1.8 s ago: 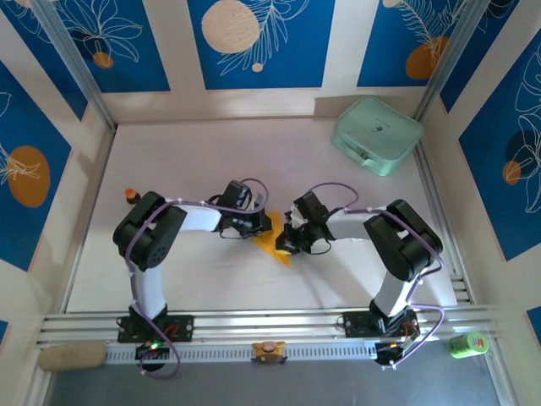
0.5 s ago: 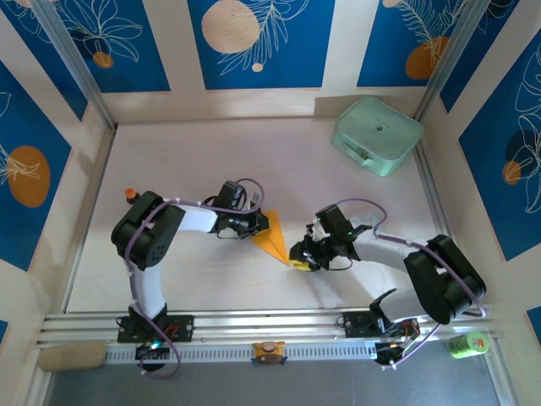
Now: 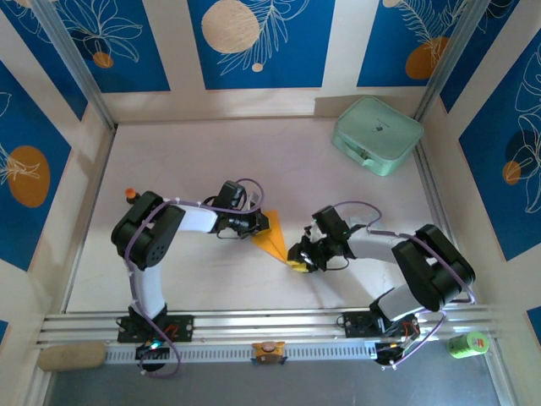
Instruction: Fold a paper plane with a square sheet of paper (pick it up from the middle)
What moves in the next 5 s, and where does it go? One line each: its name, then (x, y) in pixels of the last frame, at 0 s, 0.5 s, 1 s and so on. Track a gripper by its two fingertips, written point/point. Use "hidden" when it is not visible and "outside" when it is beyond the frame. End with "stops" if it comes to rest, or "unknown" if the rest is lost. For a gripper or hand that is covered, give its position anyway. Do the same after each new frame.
orange folded paper: (271, 236) (271, 236) (270, 235) (272, 229) (283, 206) (288, 201) (276, 223) (272, 230) stops
robot's left gripper: (269, 228)/(270, 228) (269, 228)/(270, 228) (268, 228)/(269, 228) (254, 213)/(263, 209) (236, 206)/(246, 203) (216, 203)/(229, 199) (207, 205)/(220, 200) (211, 206)/(222, 202) (219, 207)/(226, 205) (224, 207)/(230, 205) (235, 214)/(241, 212)
robot's right gripper: (288, 262)/(294, 266) (283, 254)/(288, 258) (283, 252)/(285, 254) (288, 248)/(288, 248) (299, 231)/(299, 231) (307, 224)/(308, 224) (287, 251)/(290, 247) (281, 240)/(283, 240) (275, 244)/(275, 244) stops

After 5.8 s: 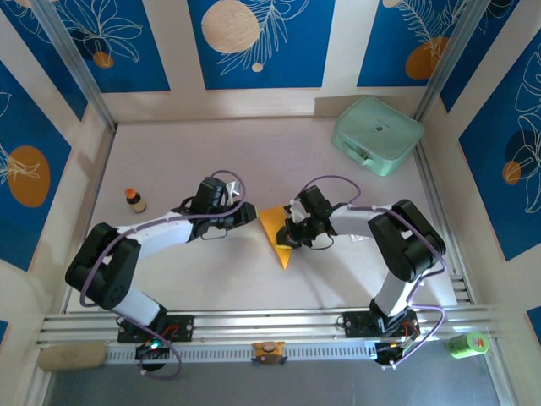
robot's left gripper: (252, 216)/(256, 214) (260, 218)/(262, 217) (273, 218)/(275, 217) (273, 226)/(274, 225) stops
robot's right gripper: (277, 244)/(277, 244) (277, 244)/(277, 245) (276, 241)/(276, 242) (277, 244)/(277, 245) (296, 230)/(302, 237) (297, 236)/(303, 242) (297, 236)/(304, 242) (293, 232)/(299, 238) (299, 224)/(306, 229) (296, 229)/(302, 234) (294, 227)/(299, 231)

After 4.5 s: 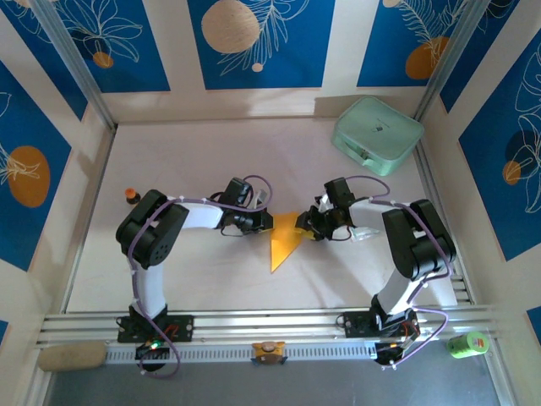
robot's left gripper: (274, 228)/(275, 228) (274, 228)/(275, 228) (274, 228)/(275, 228) (271, 230)/(274, 229) (279, 237)/(280, 237) (279, 242)/(280, 242) (277, 240)/(282, 239) (278, 244)/(290, 248) (275, 247)/(286, 257) (273, 247)/(278, 252) (274, 247)/(278, 252)

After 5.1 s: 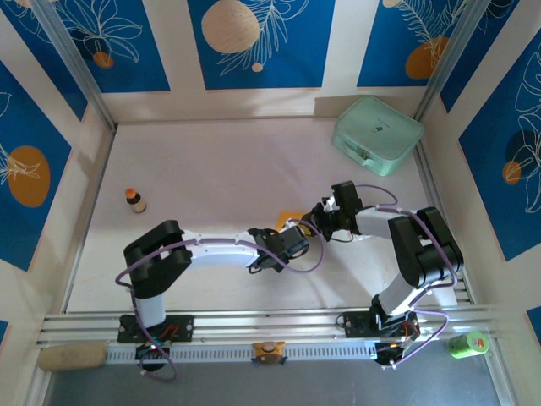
robot's right gripper: (298, 226)/(299, 226) (299, 222)/(302, 227) (312, 219)/(316, 225) (312, 222)/(317, 228) (306, 227)/(311, 234) (303, 233)/(304, 233) (302, 231)/(303, 231) (303, 230)/(303, 231) (308, 219)/(312, 225) (311, 223)/(314, 226) (302, 229)/(303, 230)

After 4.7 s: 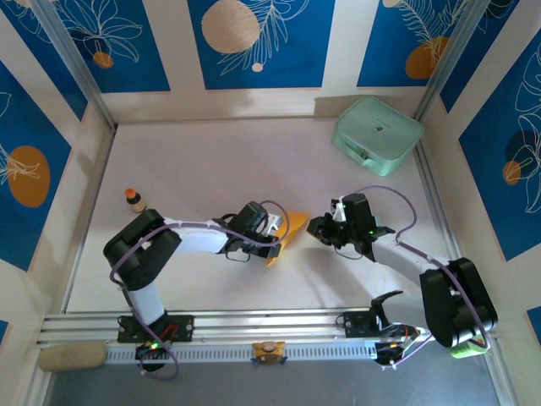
robot's right gripper: (308, 228)/(311, 230) (294, 231)/(295, 232) (288, 232)/(289, 232) (285, 229)/(286, 229) (284, 228)/(285, 229) (282, 228)/(282, 228) (281, 228)/(281, 228) (282, 226)/(282, 226) (288, 229)/(289, 229) (288, 230)/(288, 230) (282, 229)/(282, 229)

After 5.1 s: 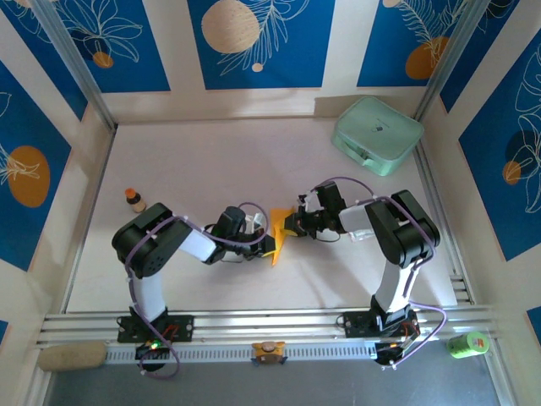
robot's left gripper: (278, 248)/(278, 248) (276, 248)/(278, 247) (276, 247)/(281, 244) (273, 244)/(274, 244) (273, 244)/(273, 244) (272, 244)/(273, 244) (268, 246)/(271, 244) (268, 251)/(269, 251) (267, 256)/(267, 256) (264, 260)/(265, 259) (261, 259)/(263, 259)

